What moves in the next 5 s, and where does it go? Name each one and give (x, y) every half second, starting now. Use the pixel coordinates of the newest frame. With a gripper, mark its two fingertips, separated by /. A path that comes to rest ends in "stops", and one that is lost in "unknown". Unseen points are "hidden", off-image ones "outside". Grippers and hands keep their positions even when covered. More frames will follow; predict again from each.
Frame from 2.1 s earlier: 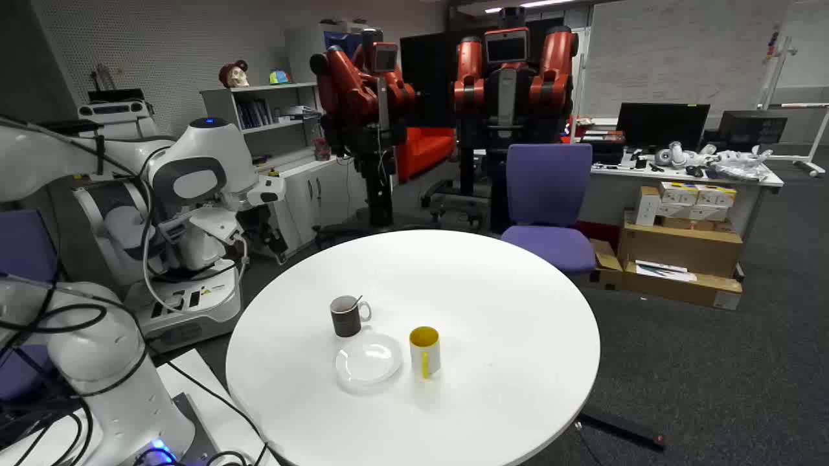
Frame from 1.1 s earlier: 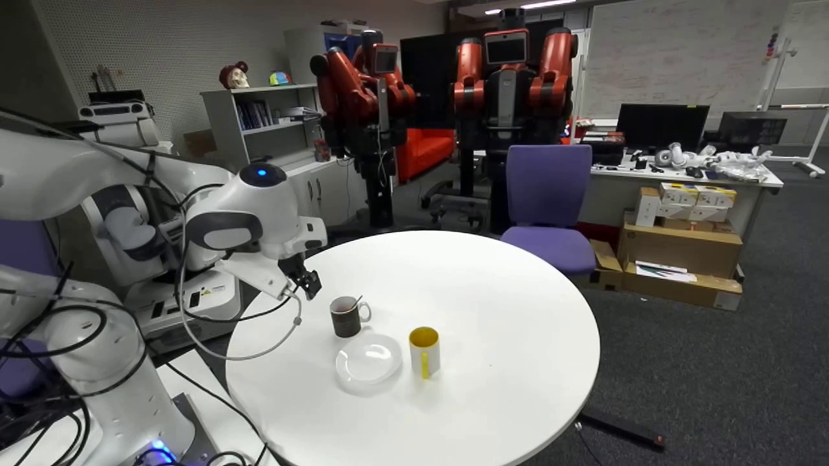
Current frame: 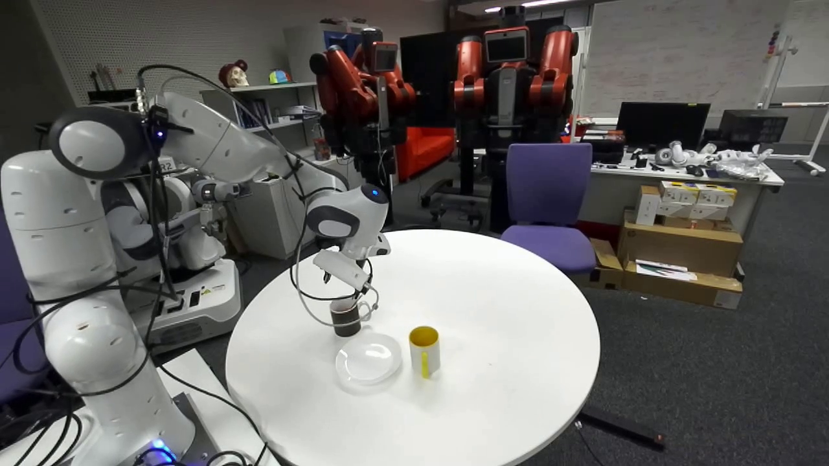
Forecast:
gripper: (354, 299)/(328, 284) (369, 299)/(342, 288) (378, 294)/(355, 283) (373, 297)/(357, 283) (364, 298)/(349, 280) (364, 298)/(349, 279) (365, 297)/(350, 279) (366, 298)/(349, 280) (373, 302)/(355, 285) stops

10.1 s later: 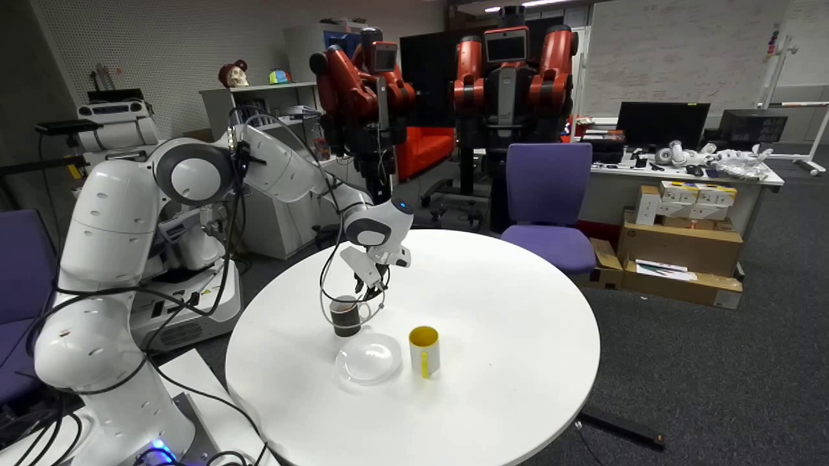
gripper: (366, 301)/(359, 294) (365, 301)/(359, 294) (361, 299)/(359, 297) (359, 300)/(356, 296) (359, 300)/(354, 295) (356, 299)/(351, 293) (351, 297)/(351, 297) (351, 298)/(351, 298) (354, 292)/(353, 292) (350, 285)/(349, 285) (349, 286)/(348, 286)

